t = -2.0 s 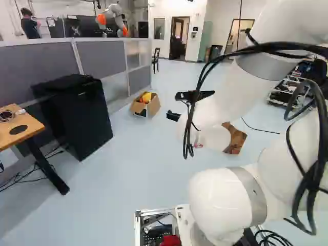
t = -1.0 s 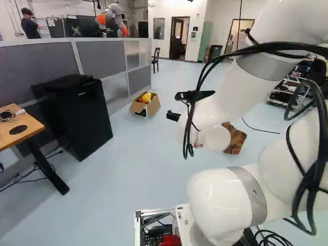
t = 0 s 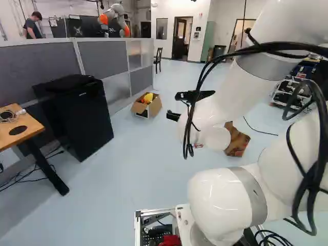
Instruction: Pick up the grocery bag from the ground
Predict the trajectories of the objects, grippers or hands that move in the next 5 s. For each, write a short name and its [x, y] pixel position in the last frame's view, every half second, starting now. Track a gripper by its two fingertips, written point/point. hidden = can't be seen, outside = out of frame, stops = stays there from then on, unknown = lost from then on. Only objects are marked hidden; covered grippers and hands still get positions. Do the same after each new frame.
brown paper grocery bag: [235, 140] [234, 144] [234, 150] [226, 153] [212, 155] [199, 159] [185, 162] [176, 164] stops
robot's right gripper: [168, 112]/[190, 112] [168, 112]/[190, 112] [168, 112]/[190, 112] [168, 112]/[190, 112] [168, 112]/[190, 112] [168, 112]/[190, 112] [168, 112]/[190, 112] [168, 110]/[190, 110] [168, 106]/[189, 106] [167, 104]/[186, 104] [166, 108]/[184, 108]

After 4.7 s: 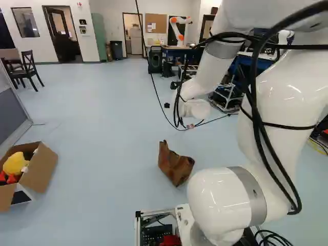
robot's right gripper: [166, 106]/[185, 106] [165, 109]/[183, 109] [165, 115]/[182, 115] [164, 124]/[182, 123] [165, 128]/[182, 128] [165, 131]/[182, 131] [165, 134]/[181, 134] [165, 138]/[181, 138] [164, 141]/[180, 141] [164, 147]/[179, 141] [164, 150]/[178, 144]

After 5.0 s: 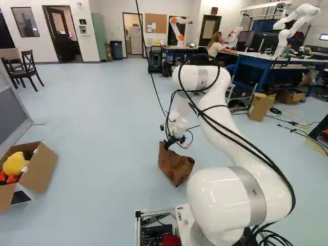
brown paper grocery bag: [175, 165] [175, 165] [175, 165] [175, 165] [175, 165] [174, 165] [174, 165] [173, 164] [174, 161] [174, 158] [174, 156]
robot's right gripper: [164, 150]/[178, 144] [164, 153]/[177, 147] [164, 156]/[177, 150] [163, 159]/[176, 153] [163, 161]/[176, 155] [165, 161]/[174, 157] [169, 160]/[169, 159] [169, 158]/[170, 158] [170, 155]/[170, 155] [170, 152]/[170, 152] [170, 149]/[171, 149]

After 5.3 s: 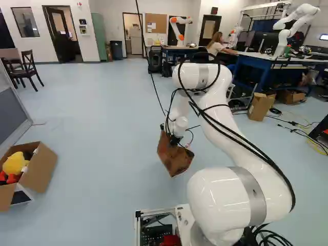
brown paper grocery bag: [174, 154] [175, 152] [175, 150] [176, 149] [176, 147] [177, 146] [177, 146] [177, 146] [177, 143] [176, 136] [177, 125]
robot's right gripper: [171, 147]/[171, 147] [171, 145]/[172, 145] [171, 144]/[172, 144] [171, 142]/[172, 142] [172, 141]/[172, 141] [172, 139]/[172, 139] [172, 139]/[172, 139] [172, 139]/[172, 139] [172, 136]/[173, 136] [173, 131]/[174, 130] [175, 122]/[175, 122]

